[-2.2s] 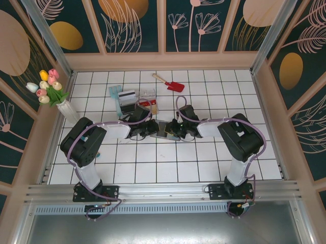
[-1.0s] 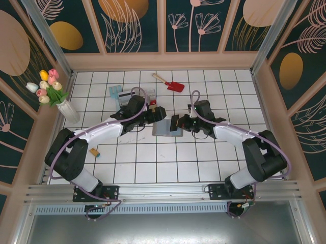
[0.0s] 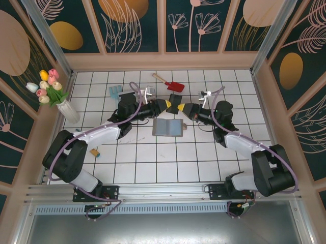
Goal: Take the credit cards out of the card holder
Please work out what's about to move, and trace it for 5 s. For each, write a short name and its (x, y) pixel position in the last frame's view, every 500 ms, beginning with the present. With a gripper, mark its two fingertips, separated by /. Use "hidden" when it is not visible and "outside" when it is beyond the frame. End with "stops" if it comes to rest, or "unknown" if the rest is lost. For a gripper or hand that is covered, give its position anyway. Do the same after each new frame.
black credit card: (174, 104) (168, 95) (162, 86) hidden hidden hidden hidden hidden (129, 106) stops
robot's left gripper: (169, 106)/(171, 104) (173, 101)/(173, 101) (160, 84)/(161, 84) (146, 86)/(146, 86) (132, 102)/(132, 103) (131, 108)/(131, 109) (131, 105)/(131, 106) (132, 105)/(132, 106) (132, 104)/(132, 105) stops
robot's right gripper: (179, 105)/(179, 105) (180, 104)/(180, 104) (185, 94)/(193, 96) (192, 94)/(202, 97) (192, 97)/(202, 100) (192, 98)/(201, 102) (186, 101)/(196, 105) (184, 101)/(194, 106) (183, 102)/(193, 106) stops

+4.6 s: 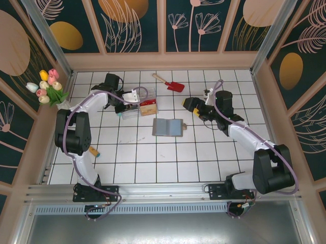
robot's left gripper: (130, 105)/(130, 107) (131, 103)/(131, 106) (128, 82)/(131, 88) (110, 89)/(123, 93) (96, 99)/(114, 95) (94, 99)/(111, 92) (106, 107)/(120, 100) (135, 122)/(143, 116) (155, 127)/(159, 124) (157, 128)/(161, 126) (157, 129)/(160, 128)
robot's right gripper: (182, 102)/(192, 107) (182, 103)/(191, 107) (174, 107)/(184, 110) (158, 120)/(174, 120) (158, 127)/(174, 125) (161, 128)/(175, 126) (165, 127)/(176, 126) stops

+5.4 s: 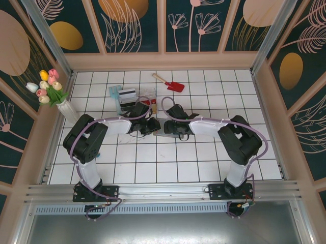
robot's left gripper: (158, 129)/(161, 128) (160, 129)/(163, 128) (164, 130)/(168, 128) (167, 129)/(171, 127) (171, 126)/(173, 125) (181, 126)/(184, 125) (180, 126)/(184, 124) (159, 122)/(165, 120) (147, 122)/(158, 116) (147, 124)/(159, 118) (159, 127)/(166, 124)
robot's right gripper: (167, 127)/(177, 126) (172, 124)/(181, 125) (172, 127)/(180, 129) (174, 127)/(180, 129) (179, 122)/(184, 125) (186, 116)/(193, 120) (188, 117)/(195, 121) (176, 121)/(182, 123) (168, 126)/(179, 126) stops

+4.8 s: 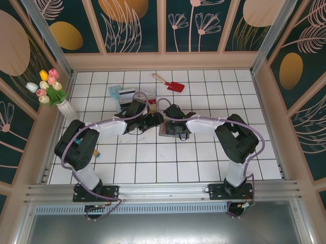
grey card holder: (175, 129) (175, 128) (175, 132) (175, 133) (175, 133) (175, 133) (176, 134) (178, 135) stops
black credit card: (170, 128) hidden hidden hidden hidden hidden (173, 133) (177, 134) (182, 135) (186, 135) (186, 135)
robot's left gripper: (154, 125)/(163, 120) (164, 125)/(168, 123) (164, 124)/(167, 122) (164, 126)/(168, 124) (164, 127)/(168, 125) (164, 127)/(169, 125) (168, 127)/(171, 126) (171, 128)/(175, 126) (181, 129)/(185, 127) (182, 128)/(188, 125) (177, 129)/(181, 127)
robot's right gripper: (170, 128)/(178, 126) (171, 127)/(179, 126) (171, 130)/(178, 128) (170, 133)/(177, 130) (170, 133)/(177, 130) (170, 133)/(177, 131) (170, 133)/(177, 130) (176, 120)/(188, 118) (192, 113)/(204, 115) (194, 112)/(205, 115) (193, 123)/(197, 125)

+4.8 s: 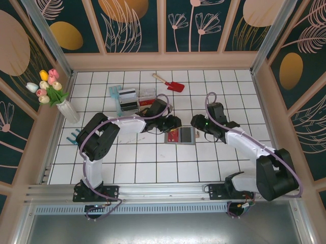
robot's left gripper: (179, 127)/(183, 125) (179, 130)/(182, 128) (180, 131)/(183, 129) (181, 132)/(183, 131) (181, 133)/(183, 132) (182, 132)/(182, 132) (178, 133)/(178, 133) (181, 130)/(183, 129) (182, 131)/(184, 130) (182, 131)/(182, 131) (179, 131)/(179, 131)
robot's right gripper: (193, 119)/(199, 121) (192, 128)/(193, 128) (192, 132)/(192, 132) (191, 131)/(192, 132) stops

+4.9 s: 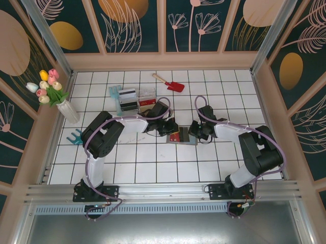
black credit card: (184, 135) (184, 135) (180, 132) (173, 128) (166, 125) (166, 108) (174, 101) (176, 95) (174, 90) (171, 91) (160, 91)
robot's left gripper: (179, 131)/(179, 131) (179, 131)/(180, 130) (181, 131)/(183, 129) (176, 129)/(176, 129) (164, 120)/(165, 120) (163, 103)/(163, 103) (170, 96)/(170, 96) (171, 92)/(173, 91) (172, 90)/(172, 89) (170, 91)/(171, 91) (155, 91)/(155, 91)
robot's right gripper: (190, 130)/(192, 131) (189, 131)/(190, 131) (188, 131)/(189, 132) (188, 131)/(189, 131) (184, 119)/(189, 120) (175, 103)/(182, 103) (172, 93)/(173, 93) (175, 87)/(175, 87) (174, 83)/(174, 83) (175, 84)/(175, 86) (188, 92)/(195, 96)

